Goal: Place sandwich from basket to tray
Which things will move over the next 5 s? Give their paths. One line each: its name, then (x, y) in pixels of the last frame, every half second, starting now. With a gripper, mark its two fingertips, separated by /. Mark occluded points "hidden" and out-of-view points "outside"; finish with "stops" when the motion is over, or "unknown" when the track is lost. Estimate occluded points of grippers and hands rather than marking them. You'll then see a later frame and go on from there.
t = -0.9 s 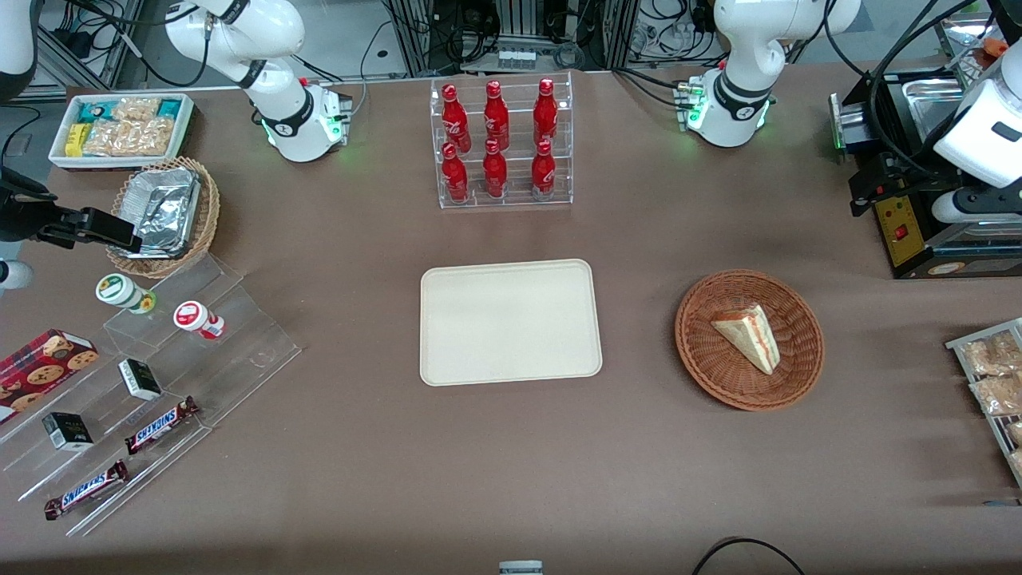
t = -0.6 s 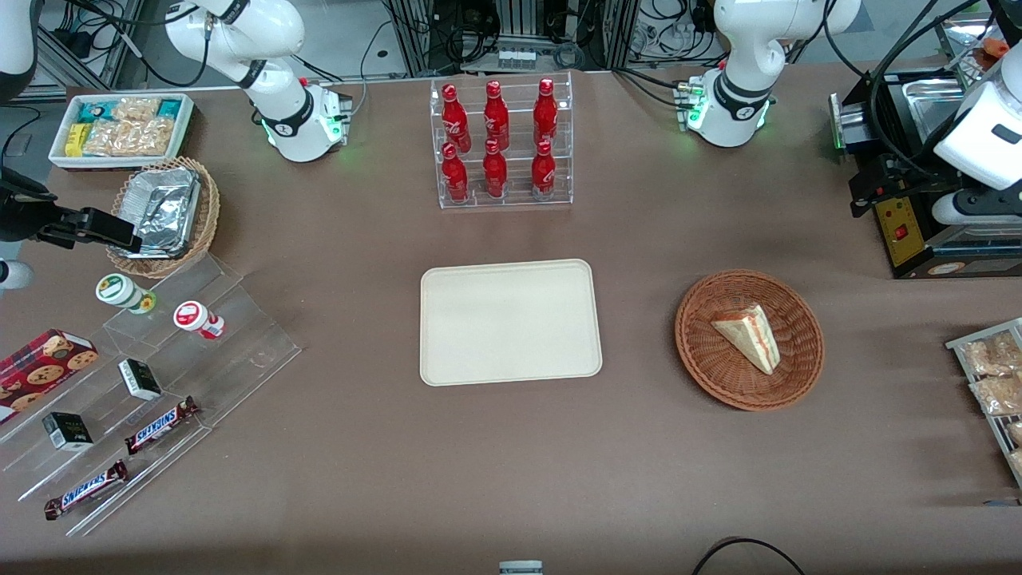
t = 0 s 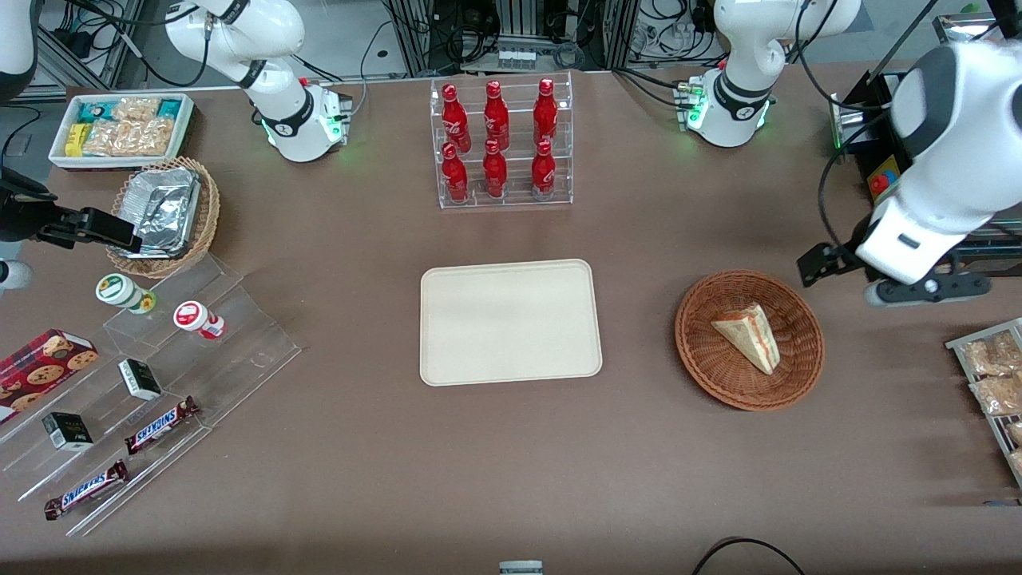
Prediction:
triangular sandwich: (749, 337) (749, 337) (750, 339) (751, 341) (751, 342) (758, 340) (753, 329) (647, 322) (576, 320) (514, 318) (510, 316)
gripper: (807, 281)/(866, 276) (760, 316)/(805, 301) (747, 323)/(784, 303) (736, 330)/(769, 309) (737, 327)/(757, 314) (758, 321)/(768, 315) (749, 304)/(756, 301) (635, 289)/(644, 288) (547, 286)/(555, 286) (512, 295)/(519, 294) (507, 296)/(514, 296)

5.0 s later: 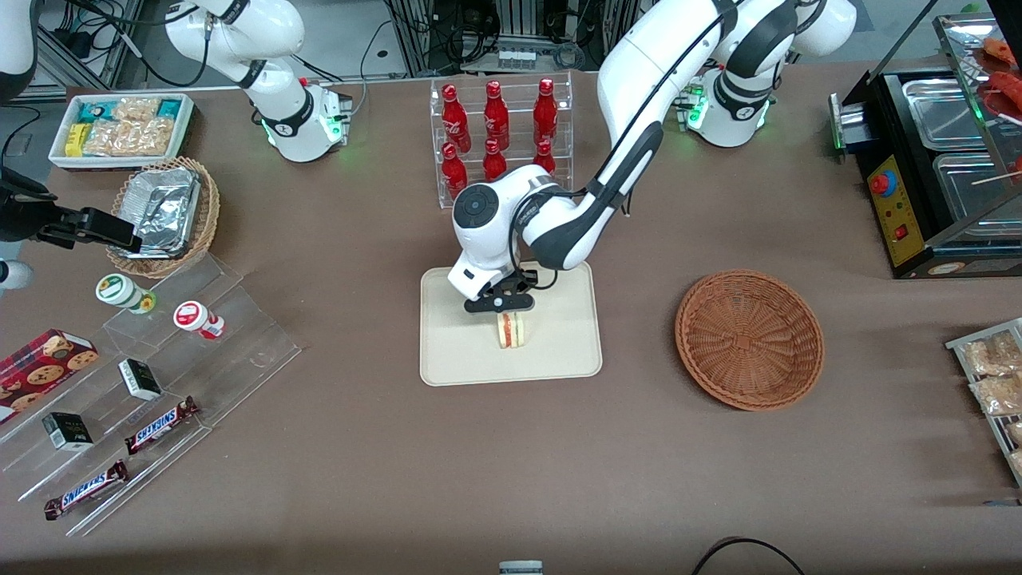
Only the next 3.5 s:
gripper: (507, 296)/(513, 296) (494, 300)/(516, 298) (503, 308)/(551, 299) (597, 315)/(650, 295) (694, 289)/(755, 275) (804, 261)/(870, 257) (843, 246)/(910, 243) (837, 236)/(905, 235)

